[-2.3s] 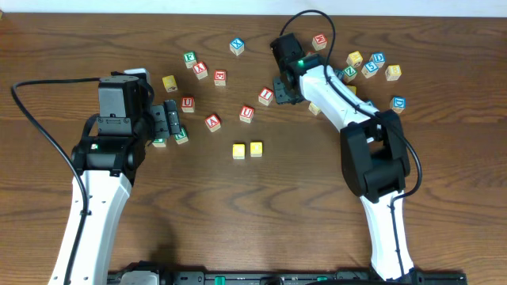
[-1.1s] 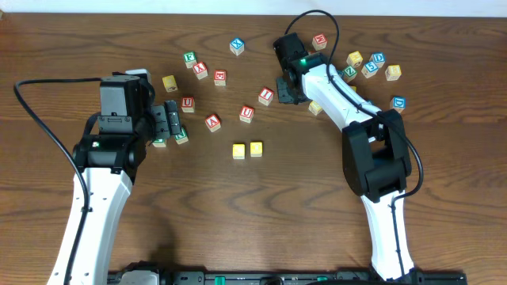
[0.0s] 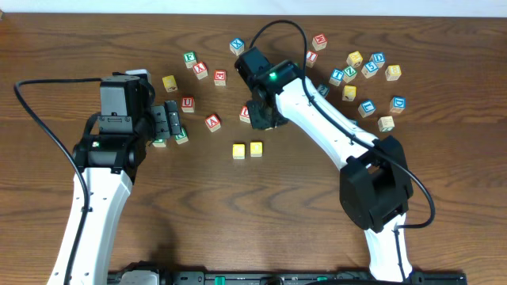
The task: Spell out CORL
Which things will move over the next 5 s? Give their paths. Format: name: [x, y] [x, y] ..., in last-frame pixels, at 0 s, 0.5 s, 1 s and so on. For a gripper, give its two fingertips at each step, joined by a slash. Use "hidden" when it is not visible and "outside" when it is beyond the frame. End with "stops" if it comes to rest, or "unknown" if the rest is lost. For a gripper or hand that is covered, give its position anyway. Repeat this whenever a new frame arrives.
robot's right gripper: [267, 121]/[273, 119] [280, 134]/[286, 133] [277, 141]/[283, 141] [277, 146]/[283, 145] [271, 147]/[277, 147] [275, 150]/[281, 149] [273, 152]/[279, 152] [271, 151]/[277, 151] stops

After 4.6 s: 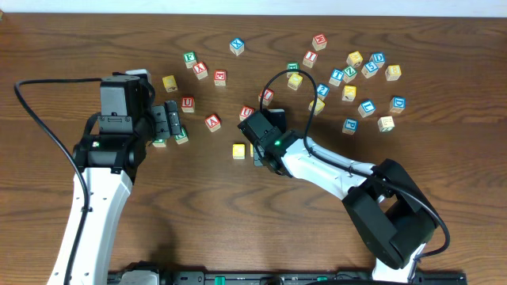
robot's right gripper: [270, 149]/[276, 149] [267, 151]/[279, 151] [267, 152]/[279, 151] [266, 147]/[279, 146] [283, 124]/[306, 125] [341, 77]/[368, 85] [354, 85]/[382, 92] [361, 82]/[387, 90] [368, 108]/[384, 123] [359, 95]/[371, 111] [369, 95]/[379, 111]

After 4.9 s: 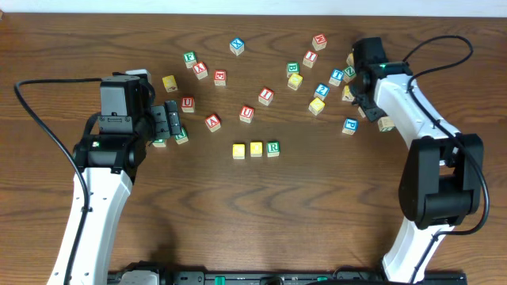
blue L letter block: [366, 108] [366, 108] hidden [366, 108] [366, 108] [366, 109] [367, 110] [367, 98] [369, 70] [313, 82] [295, 103]
robot's right gripper: [368, 94]/[378, 111] [364, 96]/[373, 113] [360, 100]/[369, 116] [366, 100]/[373, 116] [368, 100]/[375, 115] [368, 100]/[375, 115] [370, 105]/[373, 110] [370, 103]/[373, 108] [362, 57]/[368, 60] [313, 73]/[320, 74] [290, 96]/[297, 95]

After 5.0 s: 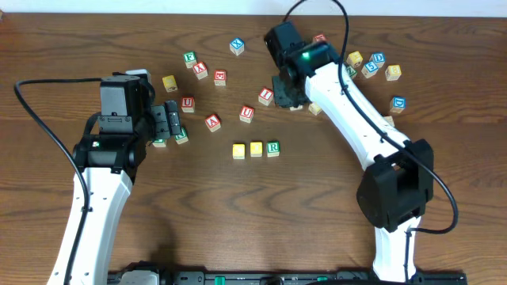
blue L letter block: [295, 103] [298, 127] [292, 140] [290, 145] stops
robot's right gripper: [290, 96]/[297, 95] [296, 126]/[302, 125] [290, 135]/[296, 134] [286, 144]/[293, 143] [286, 144]/[293, 144] [284, 144]/[290, 143] [282, 145]/[291, 144] [279, 147]/[294, 146] [282, 142]/[295, 142] [282, 138]/[295, 137] [288, 127]/[290, 127]

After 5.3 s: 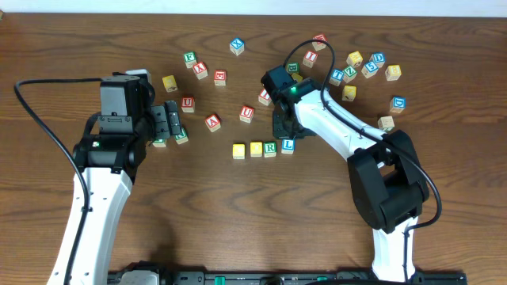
blue L letter block: [288, 146] [288, 147] [287, 148] [287, 148] [286, 148] [279, 149] stops
robot's left gripper: [132, 113]/[172, 110] [132, 113]/[172, 110] [132, 113]/[172, 110] [132, 113]/[172, 110] [132, 113]/[172, 110] [132, 113]/[172, 110] [132, 113]/[172, 110] [132, 113]/[172, 110] [131, 105]/[172, 102] [185, 121]/[187, 121] [218, 143]/[219, 143]
robot's right gripper: [293, 132]/[293, 132] [290, 136]/[290, 136] [288, 136]/[288, 136] [307, 141]/[307, 141] [303, 151]/[303, 151] [287, 149]/[287, 149] [291, 144]/[291, 144] [316, 120]/[316, 120] [318, 105]/[318, 105] [315, 93]/[315, 93] [316, 86]/[316, 86]

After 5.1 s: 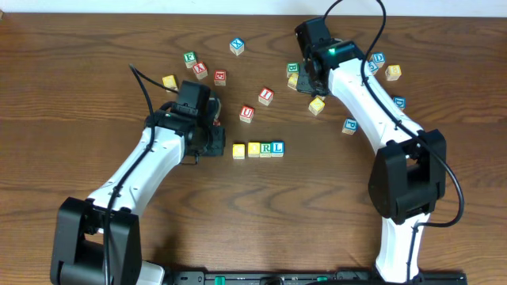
robot's left gripper: [216, 144]/[218, 144] [213, 155]/[214, 155] [228, 154]/[230, 154] [227, 162]/[228, 162] [230, 156]/[231, 156] [232, 154]/[234, 154] [232, 154]/[234, 154] [225, 151]/[226, 151] [222, 156]/[223, 156] [230, 156]/[231, 156] [233, 157]/[234, 157]

